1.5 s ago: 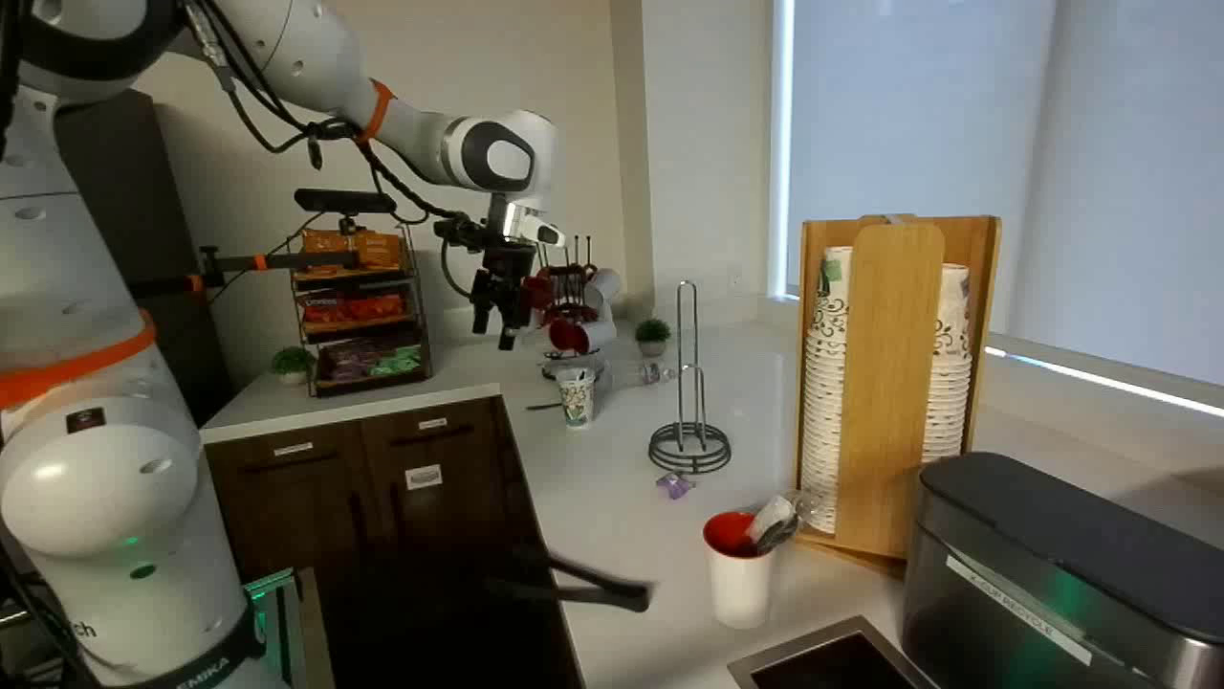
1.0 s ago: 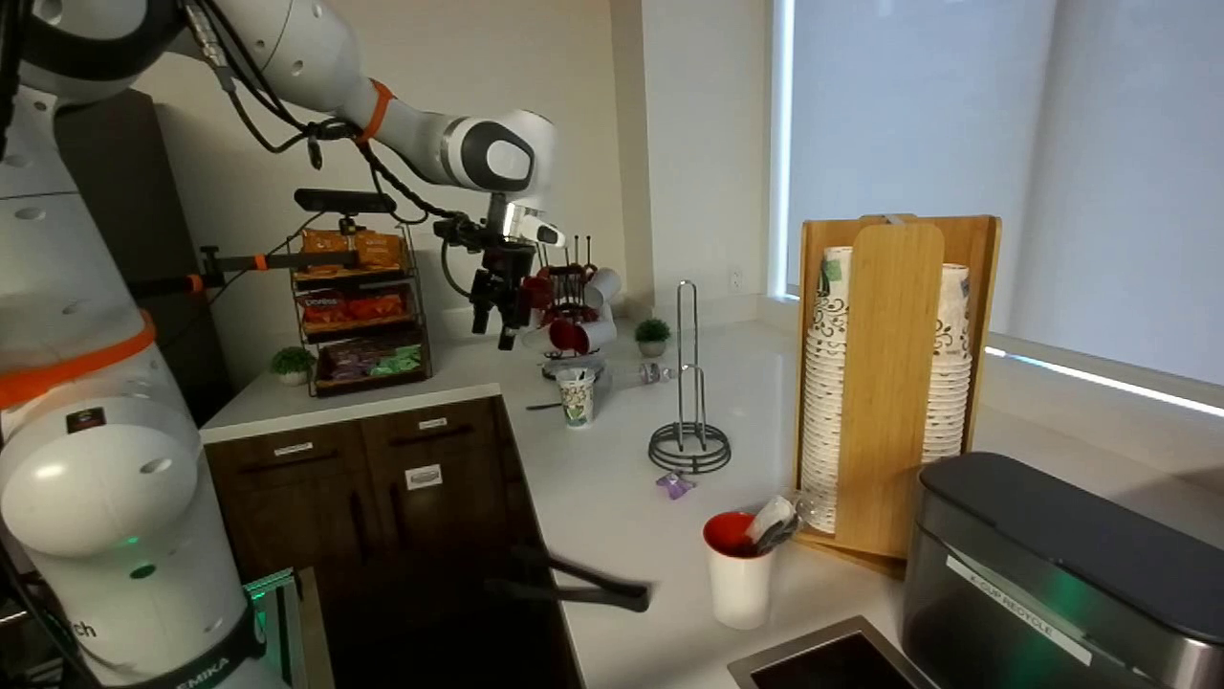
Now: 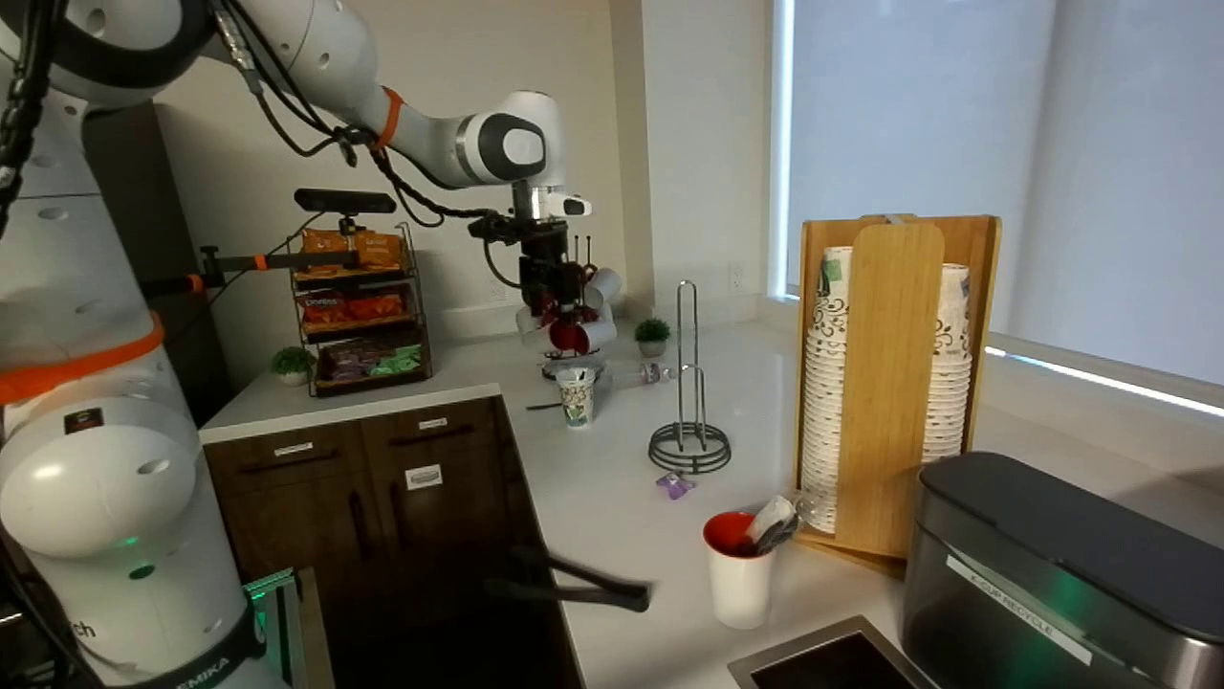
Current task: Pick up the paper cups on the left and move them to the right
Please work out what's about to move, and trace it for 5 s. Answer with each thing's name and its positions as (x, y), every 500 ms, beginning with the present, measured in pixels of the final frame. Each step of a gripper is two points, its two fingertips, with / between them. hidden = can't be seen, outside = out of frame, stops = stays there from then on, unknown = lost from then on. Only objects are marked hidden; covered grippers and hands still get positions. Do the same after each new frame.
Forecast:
gripper: (564, 327)/(538, 319) (616, 313)/(581, 311) (617, 311)/(582, 309) (617, 310)/(582, 309) (603, 318)/(568, 316) (551, 355)/(519, 351) (566, 357)/(538, 351) (581, 372)/(558, 362) (584, 391)/(567, 379) (590, 381)/(576, 367) (593, 393)/(585, 385)

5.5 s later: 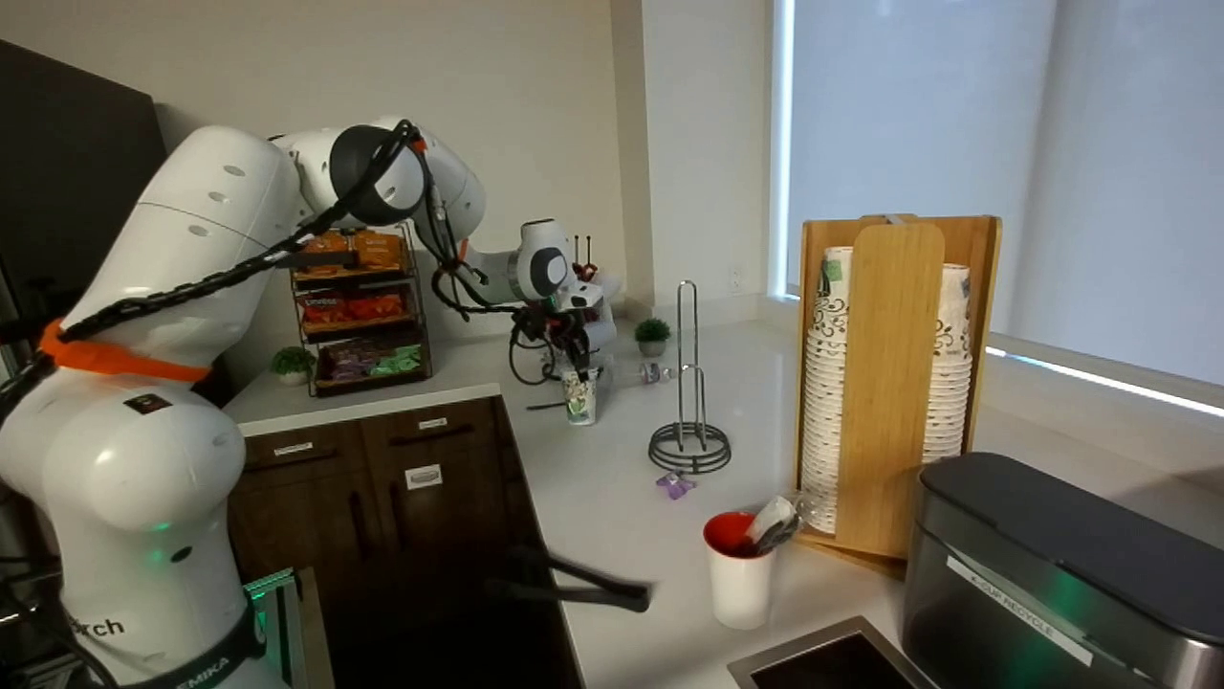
patterned paper cup: (578, 396) (597, 325) (636, 254) (688, 219) (695, 221) (719, 219) (761, 278) (750, 303) (718, 374) (693, 423) (688, 428)
gripper: (585, 380)/(584, 379) (603, 309)/(601, 307) (635, 236)/(634, 234) (685, 204)/(684, 201) (686, 208)/(685, 205) (706, 203)/(706, 200) (747, 257)/(747, 253) (736, 286)/(736, 283) (708, 343)/(708, 340) (683, 402)/(684, 398) (683, 400)/(683, 396)

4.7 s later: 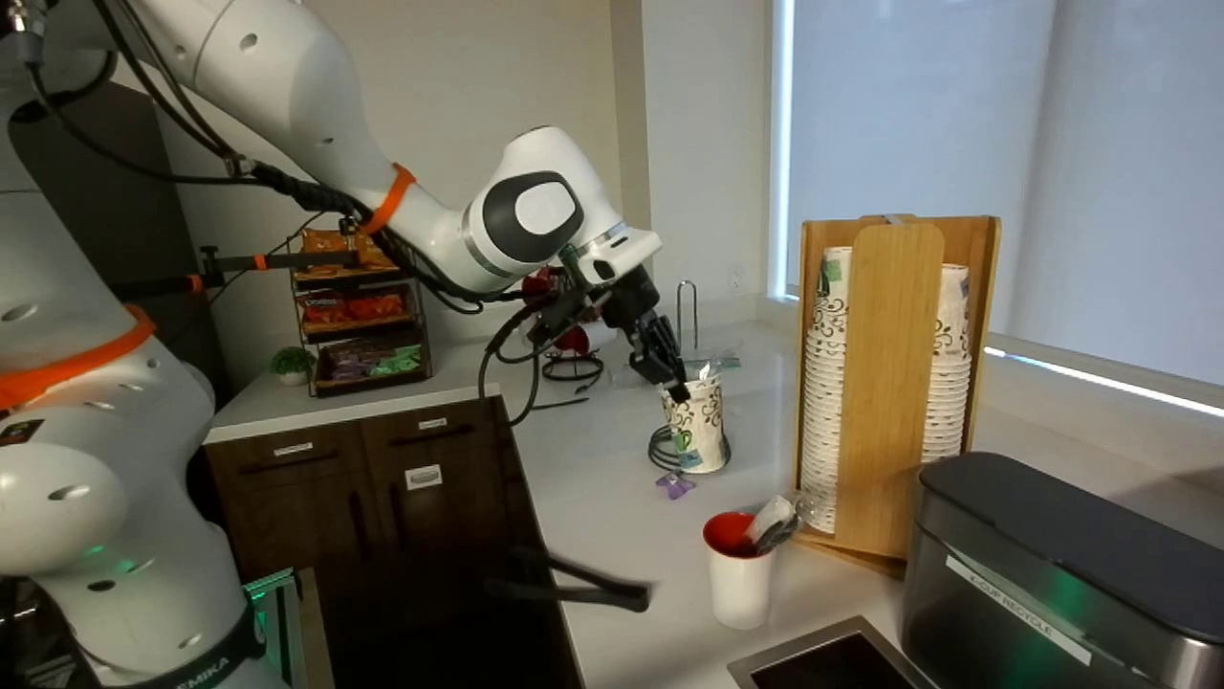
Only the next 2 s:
patterned paper cup: (694, 425) (685, 430) (688, 443) (692, 457) (696, 471)
gripper: (685, 399)/(685, 395) (678, 404)/(679, 401) (675, 410)/(676, 406) (679, 427)/(679, 424) (692, 455)/(692, 452)

